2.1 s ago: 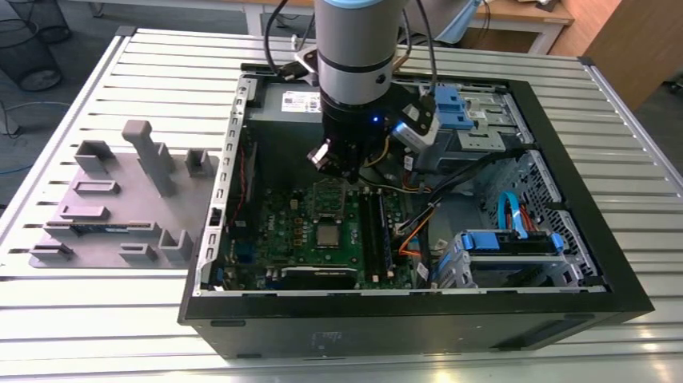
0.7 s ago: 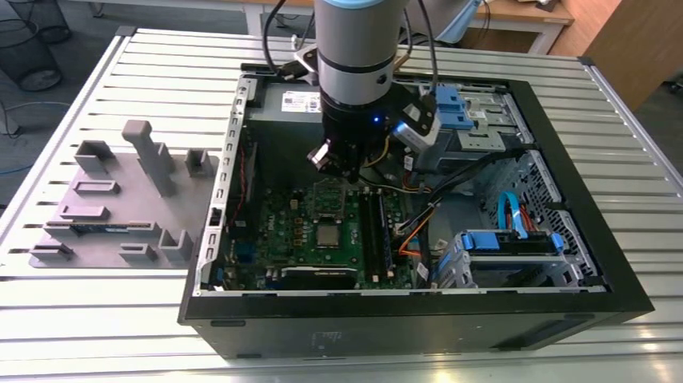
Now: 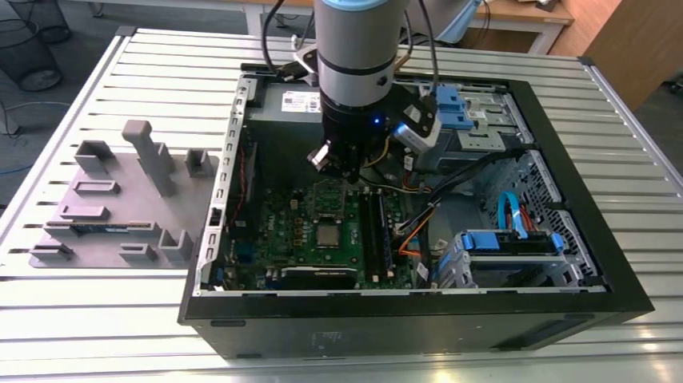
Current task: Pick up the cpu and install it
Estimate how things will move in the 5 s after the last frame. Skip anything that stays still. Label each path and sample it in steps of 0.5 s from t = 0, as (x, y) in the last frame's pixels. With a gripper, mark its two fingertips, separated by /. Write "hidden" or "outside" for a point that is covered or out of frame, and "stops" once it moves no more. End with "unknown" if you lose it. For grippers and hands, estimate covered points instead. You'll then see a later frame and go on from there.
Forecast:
metal CPU socket load plate: (328, 201) (328, 201) (329, 202) (329, 203) (329, 204) (329, 205) (329, 206) (329, 209) (328, 221) (328, 235) (328, 235)
gripper: (354, 187)/(354, 187) (354, 186)/(354, 186) (354, 186)/(354, 186) (354, 188)/(354, 188) (354, 191)/(354, 192) (354, 195)/(354, 195) (354, 198)/(354, 198) (355, 201)/(354, 202) (355, 206)/(355, 207) stops

